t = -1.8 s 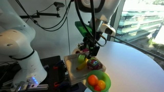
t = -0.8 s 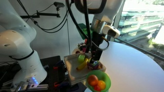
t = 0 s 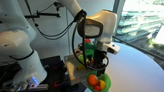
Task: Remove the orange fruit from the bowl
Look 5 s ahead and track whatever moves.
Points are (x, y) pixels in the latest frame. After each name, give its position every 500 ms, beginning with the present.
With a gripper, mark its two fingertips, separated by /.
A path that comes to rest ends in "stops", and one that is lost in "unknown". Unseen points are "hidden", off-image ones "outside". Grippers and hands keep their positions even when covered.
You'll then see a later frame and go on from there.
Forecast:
orange fruit: (93, 80) (93, 80) (93, 80) (93, 80) (94, 81) (95, 80) (96, 75) (98, 66) (102, 59) (107, 57) (109, 59)
gripper: (98, 76)/(94, 66) (98, 80)/(95, 70) (96, 83)/(94, 73) (96, 86)/(93, 75) (95, 86)/(94, 77) (96, 85)/(94, 76) (98, 79)/(96, 71) (100, 69)/(98, 63) (105, 60)/(103, 55) (110, 59)/(108, 54) (112, 60)/(111, 56)

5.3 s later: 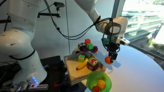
orange fruit: (109, 60) (108, 62) (110, 62) (112, 63) (116, 63) (122, 64) (130, 69) (131, 70) (126, 67) stops
gripper: (111, 62)/(109, 58) (111, 64)/(109, 59) (110, 65)/(108, 60) (110, 65)/(108, 59) (109, 64)/(107, 59) (107, 61)/(104, 55) (102, 58)/(99, 53) (99, 55)/(96, 51) (97, 52)/(94, 48) (99, 49)/(95, 45) (99, 46)/(94, 41)

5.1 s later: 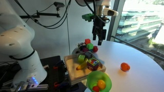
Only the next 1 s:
orange fruit: (125, 67) (128, 67) (128, 69)
gripper: (99, 45)/(94, 41) (95, 41)/(91, 37) (90, 38)/(86, 35)

